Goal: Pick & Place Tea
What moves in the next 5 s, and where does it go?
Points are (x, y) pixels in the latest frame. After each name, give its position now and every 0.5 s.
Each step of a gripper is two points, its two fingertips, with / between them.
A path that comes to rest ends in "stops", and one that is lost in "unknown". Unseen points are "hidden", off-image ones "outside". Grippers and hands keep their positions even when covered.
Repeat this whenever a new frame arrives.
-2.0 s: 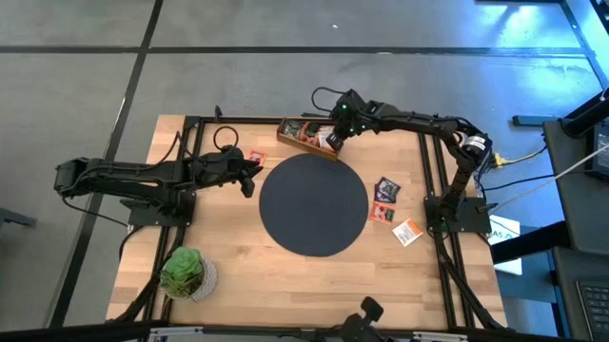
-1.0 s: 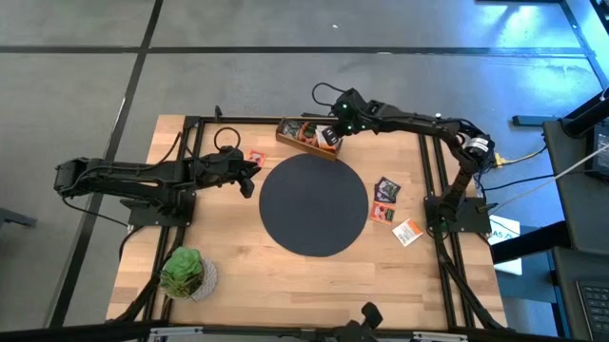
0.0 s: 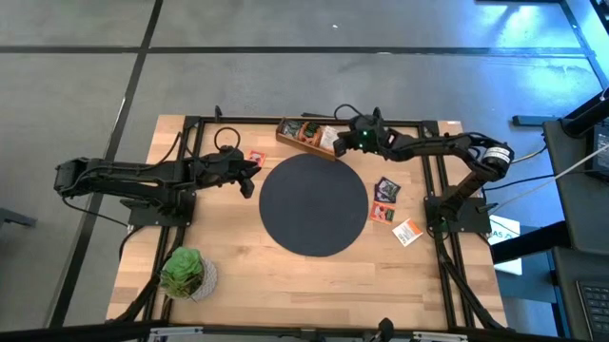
white tea packet: (328, 138) (329, 138) (333, 131) stops
robot's left gripper: (258, 164)/(261, 168) (258, 164)/(261, 167) (258, 163)/(261, 167) (258, 161)/(261, 165) (250, 164)/(254, 167) (267, 169)/(270, 172) (295, 173)/(297, 176) (330, 183)/(332, 187) (333, 194)/(334, 198) (333, 193)/(335, 198) (333, 187)/(335, 191)
robot's right gripper: (338, 134)/(339, 134) (322, 154)/(324, 151) (332, 158)/(335, 155) (343, 143)/(346, 140) (317, 149)/(320, 147) (317, 163)/(318, 160) (367, 178)/(368, 177) (386, 189)/(392, 187) stops

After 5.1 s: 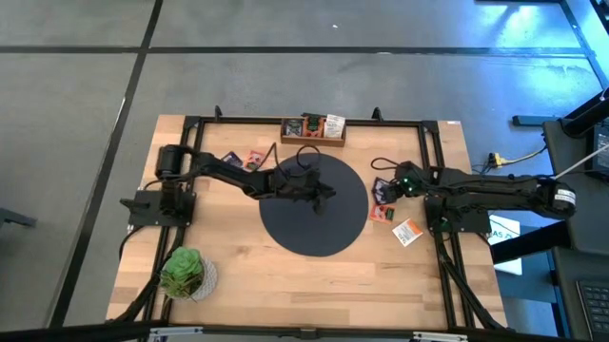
robot's left gripper: (334, 189)/(336, 192) (359, 193)/(362, 195) (369, 193)/(372, 195) (361, 190)/(364, 191) (357, 186)/(359, 186) (356, 184)/(357, 184) (361, 192)/(361, 192) (363, 191)/(364, 191) (362, 183)/(366, 186) (362, 188)/(367, 191) (361, 188)/(366, 192)
robot's right gripper: (388, 189)/(396, 187) (382, 192)/(389, 189) (378, 191)/(385, 188) stops

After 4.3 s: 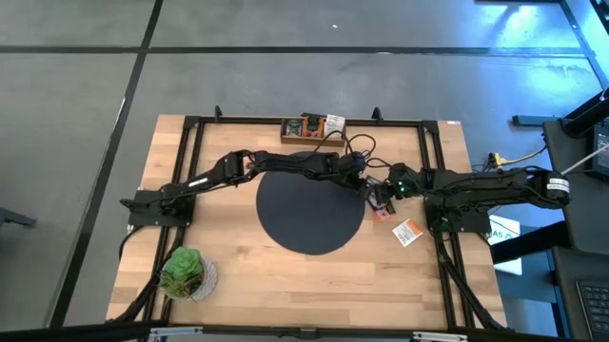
black tea packet: (373, 185) (372, 186) (372, 187) (370, 187) (366, 181) (368, 188) (368, 192) (367, 189) (362, 190) (337, 173) (312, 156)
robot's left gripper: (362, 187)/(367, 190) (361, 188)/(366, 191) (361, 188)/(366, 192) (366, 170)/(371, 174) (357, 174)/(359, 180) (361, 178)/(361, 185) (368, 181)/(368, 189) (364, 185)/(364, 192) (360, 189)/(360, 190) (336, 163)/(336, 163) (311, 148)/(311, 149)
robot's right gripper: (378, 193)/(385, 192) (379, 192)/(384, 191) (380, 190)/(380, 190) (378, 187)/(378, 186) (373, 179)/(373, 179) (381, 188)/(381, 188) (375, 188)/(375, 188) (373, 186)/(373, 186) (371, 186)/(371, 185) (366, 172)/(370, 163) (334, 149)/(337, 139)

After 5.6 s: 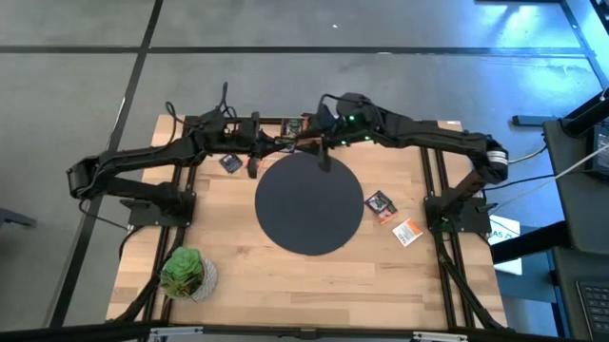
black tea packet: (285, 143) (285, 143) (287, 141) (293, 129) stops
orange tea packet: (255, 161) (255, 161) (255, 161) (255, 161) (255, 161) (255, 161) (255, 161) (255, 161) (256, 161) (257, 169) (258, 182)
robot's left gripper: (286, 145)/(286, 145) (286, 144)/(286, 145) (282, 144)/(282, 147) (265, 135)/(266, 138) (265, 138)/(265, 141) (265, 137)/(265, 140) (265, 138)/(265, 141) (264, 141)/(264, 144) (255, 155)/(257, 157) (252, 162)/(254, 163) (253, 177)/(254, 179)
robot's right gripper: (294, 147)/(295, 137) (289, 143)/(290, 138) (293, 133)/(293, 133) (298, 116)/(299, 115) (297, 124)/(297, 124) (297, 125)/(298, 124) (296, 128)/(296, 127) (298, 122)/(300, 116) (285, 137)/(288, 131) (282, 145)/(284, 139) (282, 164)/(284, 158)

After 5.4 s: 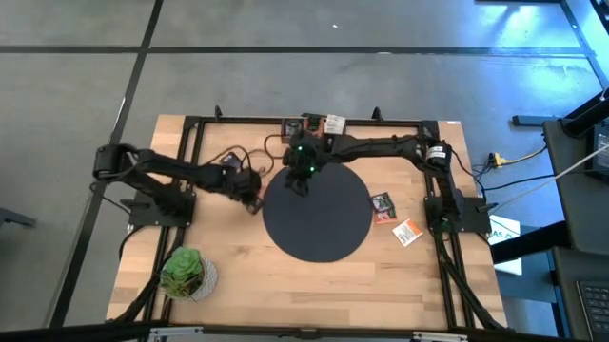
orange tea packet: (259, 192) (258, 228) (267, 242) (275, 256) (280, 264) (280, 264) (282, 254) (290, 205) (297, 133) (290, 128) (283, 124)
robot's left gripper: (248, 199)/(250, 201) (253, 244)/(255, 246) (272, 265)/(273, 268) (276, 266)/(277, 269) (276, 266)/(277, 269) (276, 266)/(277, 269) (277, 265)/(277, 267) (273, 217)/(274, 220) (281, 168)/(283, 174) (281, 138)/(283, 147) (275, 127)/(278, 135)
robot's right gripper: (284, 187)/(285, 180) (288, 232)/(288, 224) (285, 255)/(287, 247) (287, 271)/(293, 257) (287, 276)/(293, 265) (288, 269)/(291, 265) (288, 262)/(288, 262) (302, 200)/(302, 200) (310, 133)/(310, 132) (299, 125)/(299, 124) (288, 124)/(288, 124)

